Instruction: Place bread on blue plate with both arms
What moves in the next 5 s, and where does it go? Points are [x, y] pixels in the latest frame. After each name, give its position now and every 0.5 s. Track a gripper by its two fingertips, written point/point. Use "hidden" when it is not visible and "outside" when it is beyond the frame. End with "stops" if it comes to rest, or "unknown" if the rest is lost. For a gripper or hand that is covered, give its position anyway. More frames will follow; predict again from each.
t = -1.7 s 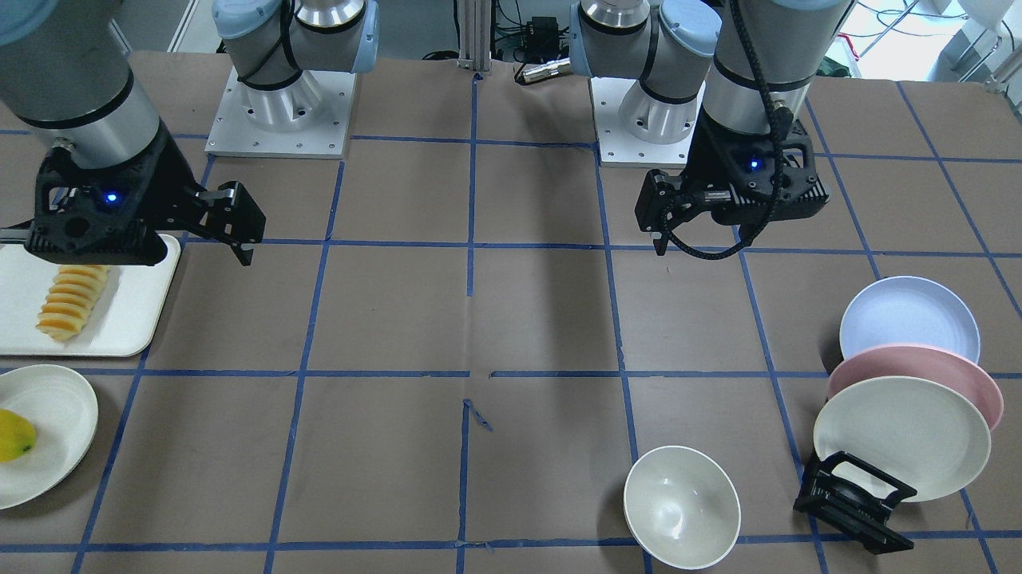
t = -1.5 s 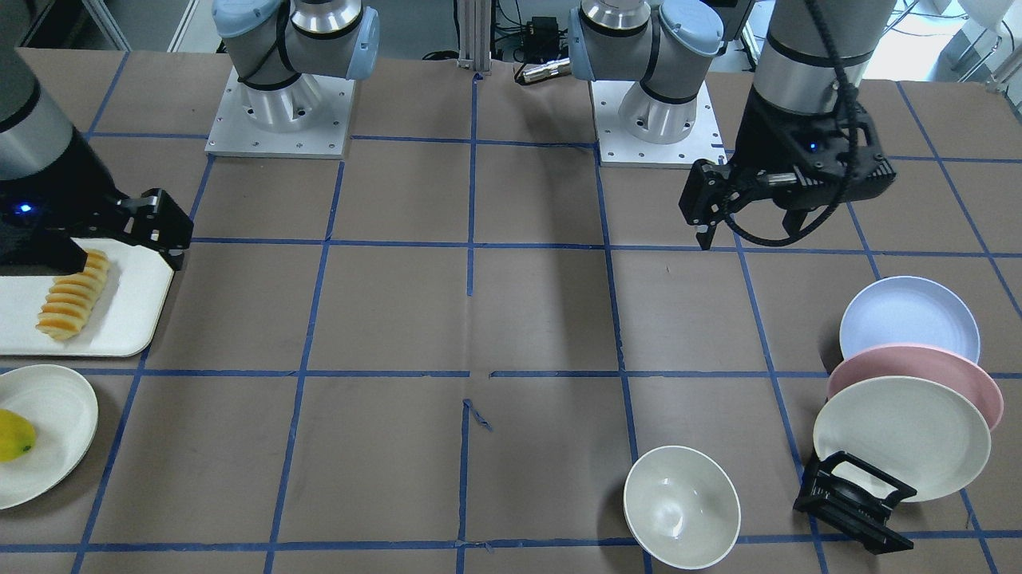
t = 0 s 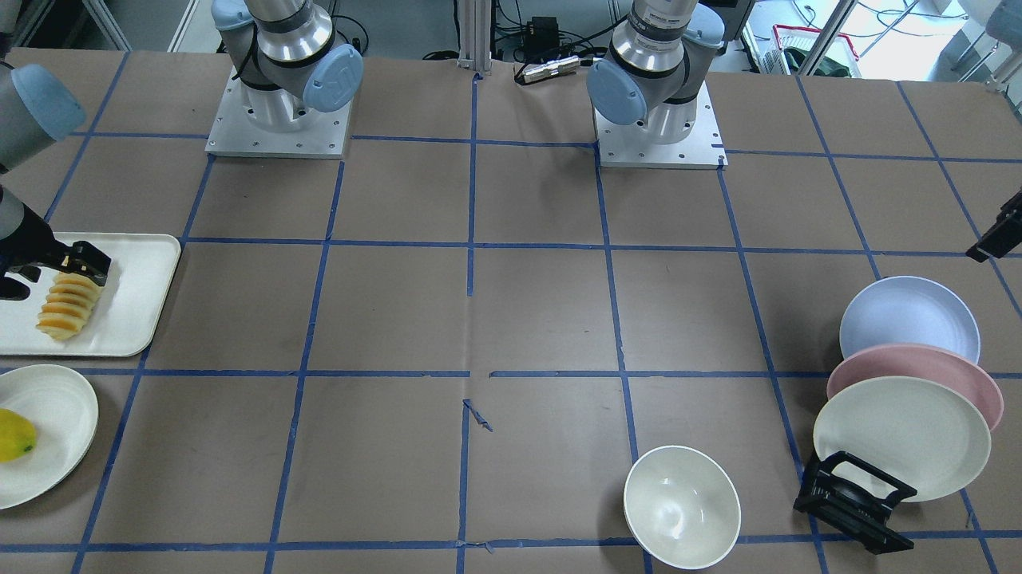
ridged yellow bread: [73, 293] [73, 293] [73, 293] [72, 293] [63, 293] [54, 293] [49, 294] [48, 295] [47, 295] [45, 290] [43, 284]
blue plate: [910, 324] [910, 324] [910, 324] [910, 324] [917, 322] [924, 320] [930, 314] [934, 303] [941, 285] [914, 258] [816, 253]
robot's left gripper: [1008, 213]/[975, 254] [993, 248]/[973, 284] [966, 266]/[950, 296] [952, 275]/[939, 301] [945, 281]/[939, 293] [944, 285]/[944, 286] [949, 280]/[949, 281] [954, 271]/[954, 271] [982, 227]/[982, 227] [941, 192]/[941, 192] [875, 200]/[875, 200]
robot's right gripper: [103, 280]/[41, 276] [102, 282]/[44, 277] [109, 285]/[53, 280] [99, 286]/[70, 283] [79, 284]/[68, 283] [71, 283]/[60, 282] [69, 283]/[60, 282] [68, 284]/[59, 283] [67, 285]/[59, 284] [63, 283]/[54, 282] [64, 269]/[55, 269]

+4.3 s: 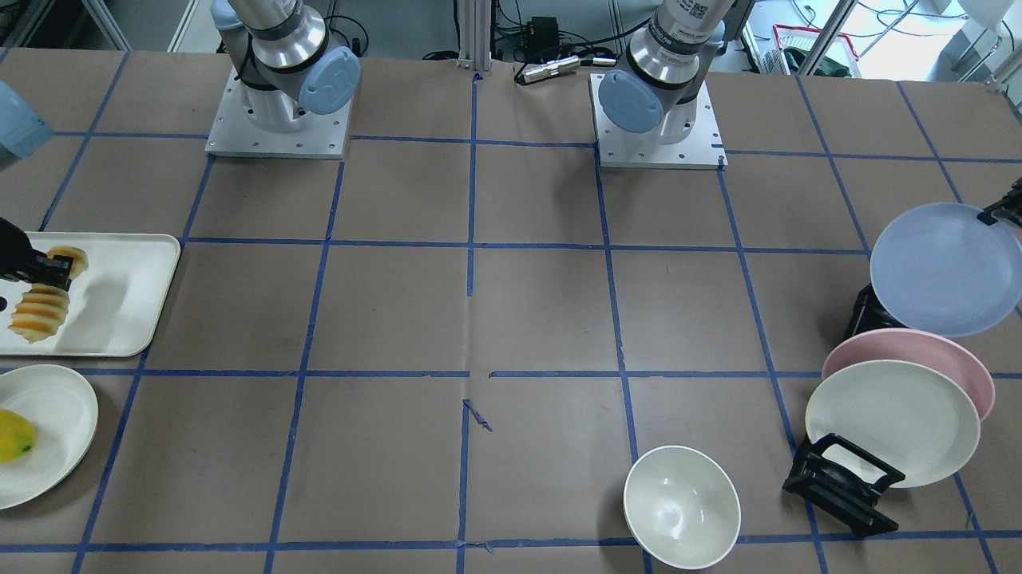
ridged yellow bread: [46, 295] [42, 283] [47, 288] [54, 296] [88, 307] [165, 325] [242, 344] [316, 356] [383, 358] [450, 360] [454, 364]
blue plate: [947, 269] [866, 241] [733, 285] [592, 338] [504, 370] [493, 370] [483, 370] stops
robot's left gripper: [967, 202]/[967, 202] [903, 192]/[903, 192] [800, 220]/[800, 220] [623, 286]/[623, 286] [530, 317]/[530, 317] [516, 320]/[516, 320] [532, 304]/[502, 328] [572, 269]/[525, 303] [638, 197]/[577, 221] [709, 198]/[638, 211] [726, 208]/[648, 218]
robot's right gripper: [66, 285]/[57, 284] [62, 274]/[53, 273] [65, 263]/[56, 262] [83, 280]/[73, 280] [94, 298]/[84, 297] [166, 322]/[156, 321] [237, 331]/[228, 330] [364, 345]/[355, 344] [458, 337]/[450, 337] [468, 327]/[460, 326] [481, 343]/[437, 342]

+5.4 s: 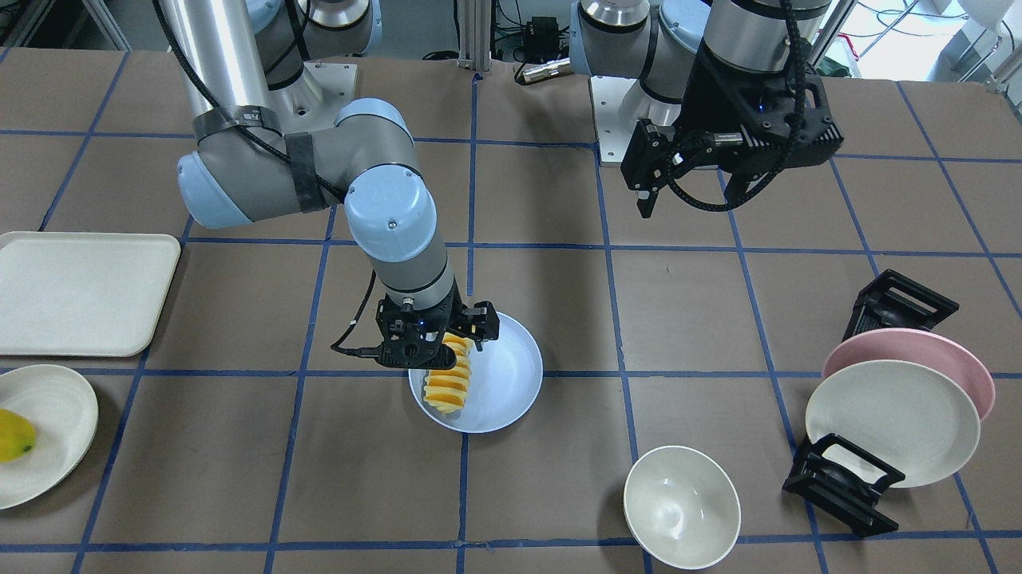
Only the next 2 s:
robot's right gripper: [459, 341]/[398, 338] [342, 296]/[270, 292] [277, 243]/[194, 239] [267, 241]/[182, 239] [278, 239]/[194, 241]

